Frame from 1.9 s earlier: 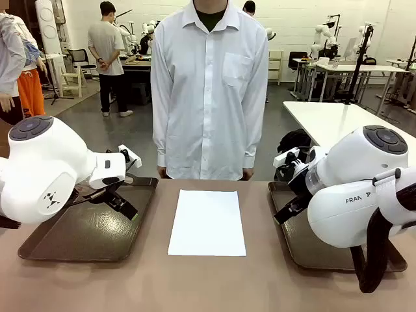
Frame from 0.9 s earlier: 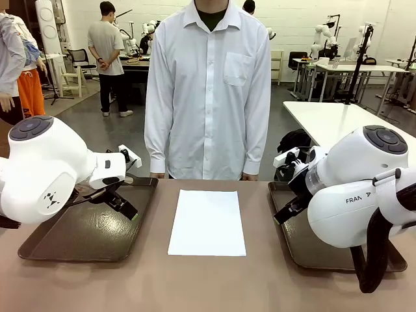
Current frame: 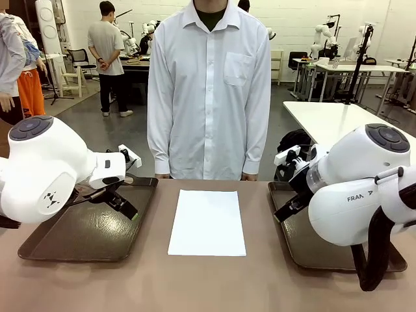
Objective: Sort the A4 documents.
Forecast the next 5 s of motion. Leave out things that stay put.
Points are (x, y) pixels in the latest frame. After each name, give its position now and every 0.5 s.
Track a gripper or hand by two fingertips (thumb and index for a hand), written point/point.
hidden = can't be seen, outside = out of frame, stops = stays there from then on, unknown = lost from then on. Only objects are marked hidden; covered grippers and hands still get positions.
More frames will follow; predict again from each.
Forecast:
white A4 sheet: (208, 222) (208, 222) (208, 222) (208, 222) (208, 222) (208, 222) (208, 222) (206, 219) (201, 202) (207, 172) (206, 160)
hand on the left: (165, 183)/(162, 189) (164, 183)/(161, 189) (164, 183)/(161, 189) (164, 183)/(161, 189) (167, 180)/(162, 185) (172, 174)/(165, 179) (182, 187)/(174, 192) (183, 191)/(176, 192) (177, 175)/(175, 178) (180, 159)/(175, 161) (181, 149)/(176, 153)
hand on the right: (245, 183)/(248, 188) (244, 183)/(248, 188) (244, 183)/(248, 188) (244, 183)/(248, 188) (244, 180)/(248, 185) (244, 176)/(249, 179) (240, 184)/(245, 190) (235, 185)/(239, 194) (235, 172)/(237, 183) (230, 156)/(235, 162) (232, 149)/(236, 152)
robot's left gripper: (134, 216)/(113, 201) (127, 190)/(109, 178) (91, 168)/(75, 157) (78, 162)/(61, 152) stops
robot's right gripper: (299, 204)/(277, 218) (309, 184)/(290, 194) (348, 167)/(331, 175) (363, 158)/(345, 165) stops

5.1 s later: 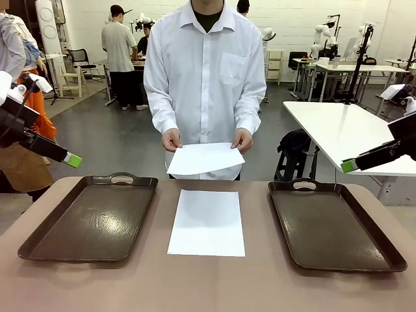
white A4 sheet: (205, 158) (208, 156) (214, 155) (215, 154) (217, 152) (217, 151) (215, 151) (217, 151) stops
hand on the left: (181, 147)/(176, 151) (174, 155)/(173, 159) (130, 163)/(110, 174) (137, 162)/(116, 173) (141, 162)/(119, 172) (142, 162)/(120, 172) stops
hand on the right: (232, 148)/(237, 150) (235, 148)/(240, 151) (238, 146)/(244, 149) (241, 145)/(247, 148) (244, 144)/(250, 147) stops
robot's left gripper: (78, 163)/(62, 154) (78, 163)/(62, 154) (78, 163)/(62, 154) (78, 163)/(62, 154) (84, 167)/(68, 159) (145, 159)/(132, 167) (173, 154)/(159, 170) (195, 146)/(182, 165) (199, 148)/(188, 169) (200, 144)/(193, 169) (199, 141)/(195, 167)

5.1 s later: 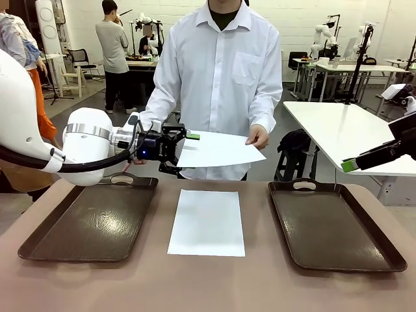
white A4 sheet: (218, 149) (217, 148) (216, 148) (215, 152) (212, 159) (208, 163) (206, 162) (184, 164) (142, 171) (121, 182) (117, 197)
hand on the right: (246, 144)/(253, 146) (245, 143)/(252, 146) (244, 142)/(251, 145) (246, 143)/(250, 147) (246, 156)/(248, 160) (245, 175)/(248, 178) (247, 177)/(250, 180) stops
robot's left gripper: (200, 140)/(196, 166) (205, 146)/(203, 160) (205, 152)/(205, 153) (204, 152)/(204, 152) (204, 152)/(204, 152) (204, 152)/(204, 152) (204, 152)/(204, 152) (186, 149)/(186, 149) (135, 159)/(135, 159) (124, 165)/(124, 165) (117, 181)/(117, 181)

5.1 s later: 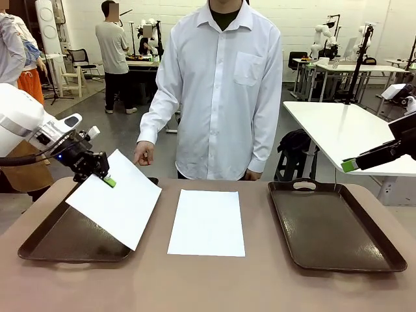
white A4 sheet: (116, 200) (109, 206) (105, 207) (103, 209) (101, 212) (99, 213) stops
hand on the left: (150, 163)/(127, 172) (150, 163)/(126, 172) (150, 163)/(126, 172) (149, 162)/(126, 172) (148, 162)/(126, 172) (148, 162)/(126, 172) (157, 164)/(148, 167) (174, 171)/(169, 173) (176, 172)/(171, 175) stops
robot's left gripper: (114, 186)/(114, 186) (101, 193)/(101, 194) (96, 199)/(96, 200) (93, 195)/(92, 196) (97, 200)/(87, 202) (99, 195)/(78, 200) (95, 190)/(70, 194) (100, 184)/(75, 191) (96, 186)/(71, 191) (96, 186)/(71, 191) (106, 177)/(82, 180)

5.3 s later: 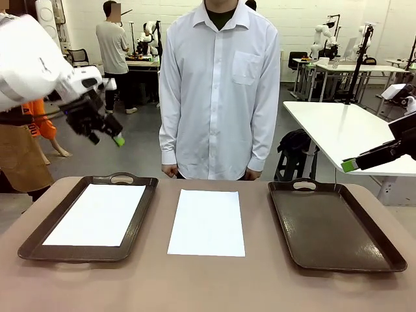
white A4 sheet: (208, 222) (208, 222) (208, 222) (208, 222) (208, 222) (208, 222) (206, 220) (201, 207) (201, 178) (200, 170) (202, 170)
hand on the left: (176, 174)/(172, 177) (176, 174)/(172, 176) (174, 174)/(168, 176) (177, 171)/(171, 175) (180, 169)/(174, 174) (185, 184)/(178, 187) (185, 188)/(179, 189) (178, 170)/(176, 174) (175, 155)/(172, 159) (175, 152)/(171, 156) (180, 154)/(176, 157)
hand on the right: (247, 178)/(250, 181) (248, 178)/(252, 181) (248, 178)/(250, 181) (244, 177)/(247, 180) (240, 176)/(243, 180) (237, 185)/(242, 190) (232, 187)/(238, 194) (231, 178)/(230, 189) (223, 160)/(229, 164) (223, 155)/(230, 158) (227, 157)/(234, 159)
robot's left gripper: (121, 144)/(100, 142) (112, 132)/(97, 126) (90, 139)/(83, 135) stops

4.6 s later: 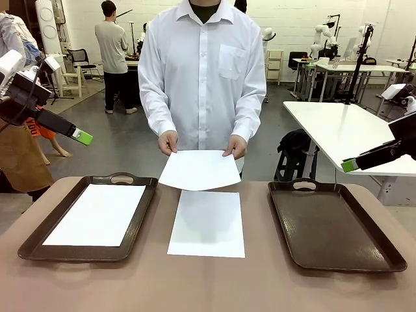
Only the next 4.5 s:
white A4 sheet: (200, 170) (203, 169) (209, 164) (214, 163) (213, 163) (213, 160) (210, 156) stops
hand on the left: (176, 152)/(171, 156) (172, 155)/(165, 160) (138, 161)/(121, 171) (134, 164)/(111, 174) (137, 163)/(112, 172) (139, 163)/(114, 172) stops
hand on the right: (223, 155)/(230, 158) (227, 156)/(235, 158) (230, 152)/(238, 154) (234, 150)/(242, 153) (237, 150)/(245, 152) (237, 149)/(245, 151) stops
robot's left gripper: (90, 142)/(83, 138) (90, 142)/(83, 138) (90, 142)/(83, 138) (90, 142)/(83, 138) (93, 144)/(86, 141) (139, 147)/(131, 156) (160, 138)/(152, 155) (177, 144)/(171, 166) (186, 141)/(182, 166) (191, 141)/(187, 166)

